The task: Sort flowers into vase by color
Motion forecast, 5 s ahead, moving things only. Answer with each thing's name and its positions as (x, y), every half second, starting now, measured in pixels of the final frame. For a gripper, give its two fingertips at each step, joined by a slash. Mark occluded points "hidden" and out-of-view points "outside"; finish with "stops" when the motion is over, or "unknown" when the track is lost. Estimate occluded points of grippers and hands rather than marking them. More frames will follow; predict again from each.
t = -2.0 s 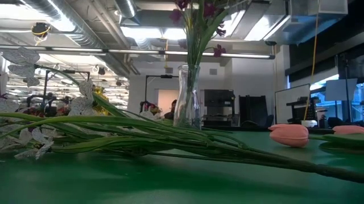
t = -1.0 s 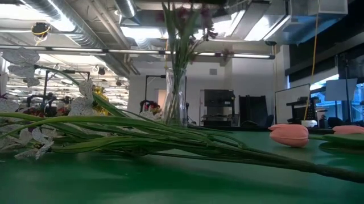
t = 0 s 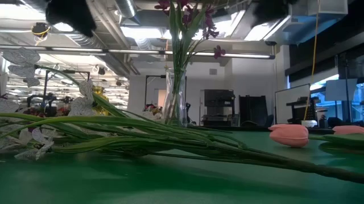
pink tulip: (327, 139) (327, 139) (327, 139) (327, 139) (327, 139) (325, 137) (299, 43) hidden (217, 6) stops
robot's left gripper: (90, 37)/(93, 31) (87, 64)/(90, 55) (102, 49)/(105, 39) (110, 48)/(110, 37) (114, 37)/(113, 24) (117, 26)/(116, 12) outside outside outside outside outside
robot's right gripper: (250, 14)/(249, 27) (294, 57)/(287, 73) outside/(334, 102) outside/(349, 135) outside/(353, 145) outside (302, 47)/(302, 48) outside outside outside outside

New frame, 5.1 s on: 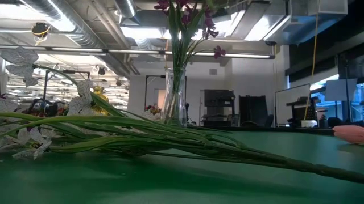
pink tulip: (216, 3) hidden hidden hidden (110, 25) (119, 25) (108, 28) (105, 39) (109, 41) (109, 45) (108, 55)
yellow patterned vase: (98, 105) (98, 105) (98, 105) (98, 105) (98, 105) (98, 105) (98, 105) (95, 105) (102, 105) (106, 105) (102, 105)
robot's left gripper: outside outside outside outside (108, 24)/(108, 24) (131, 34)/(131, 34) (110, 30)/(110, 30) (107, 39)/(107, 39) (110, 46)/(110, 46) (110, 50)/(110, 50) (109, 55)/(109, 55)
robot's right gripper: outside outside outside outside outside outside/(275, 7) stops

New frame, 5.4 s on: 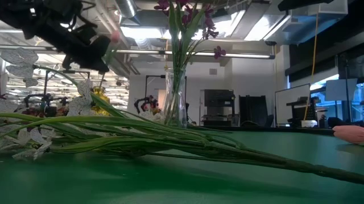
purple flower sprig: (28, 118) (28, 118) (28, 118) (28, 118) (28, 118) (28, 118) (28, 118) (28, 117) (27, 116) (26, 103) (27, 52)
robot's left gripper: (108, 69)/(108, 69) (106, 72)/(109, 71) (101, 58)/(108, 55) (82, 48)/(88, 39) (91, 20)/(87, 1) (71, 54)/(65, 35) outside outside outside outside outside
robot's right gripper: outside/(274, 6) outside/(274, 6) outside/(275, 8) (300, 16)/(294, 31) (300, 26)/(298, 39) (295, 24)/(294, 36) (281, 31)/(283, 39) (280, 30)/(281, 37) (278, 26)/(279, 35) (277, 23)/(278, 34) (280, 24)/(280, 35)

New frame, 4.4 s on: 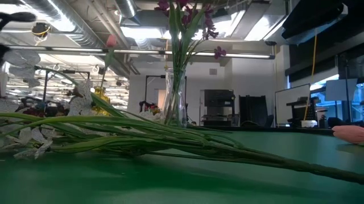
purple flower sprig: (26, 116) (27, 52) hidden hidden hidden hidden hidden hidden hidden hidden (234, 9)
robot's left gripper: outside outside outside outside outside outside outside outside outside outside (98, 23)/(104, 14)
robot's right gripper: (277, 24)/(278, 34) (280, 24)/(280, 35) (269, 11)/(272, 26) outside outside outside outside outside outside outside outside

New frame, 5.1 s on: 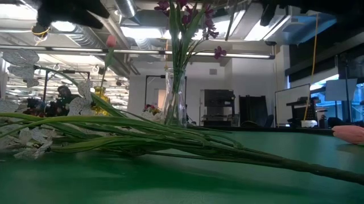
purple flower sprig: (234, 9) (216, 8) (199, 7) (191, 6) (189, 7) (188, 17) (188, 26) (188, 33) stops
robot's left gripper: (102, 28)/(107, 19) (132, 25)/(132, 11) (125, 22)/(122, 10) (109, 17)/(105, 3) (109, 14)/outside stops
robot's right gripper: outside outside outside (193, 2)/(193, 3) (190, 0)/(190, 1) (183, 19)/(183, 19) (181, 28)/(181, 29) (180, 32)/(183, 42) (186, 22)/(189, 36) (186, 32)/(190, 43) (193, 42)/(197, 51)

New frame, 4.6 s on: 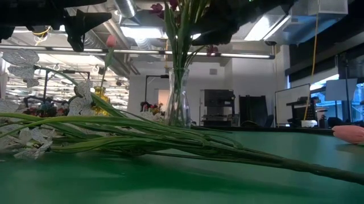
robot's right gripper: (186, 31)/(190, 41) (194, 45)/(199, 53) (195, 34)/(200, 45) (207, 30)/(211, 40) (229, 30)/(232, 40) (242, 52)/(246, 61) (227, 85)/(235, 92) (204, 109)/(214, 112) (208, 125)/(217, 124) (216, 129)/(218, 129) (218, 107)/(218, 107)

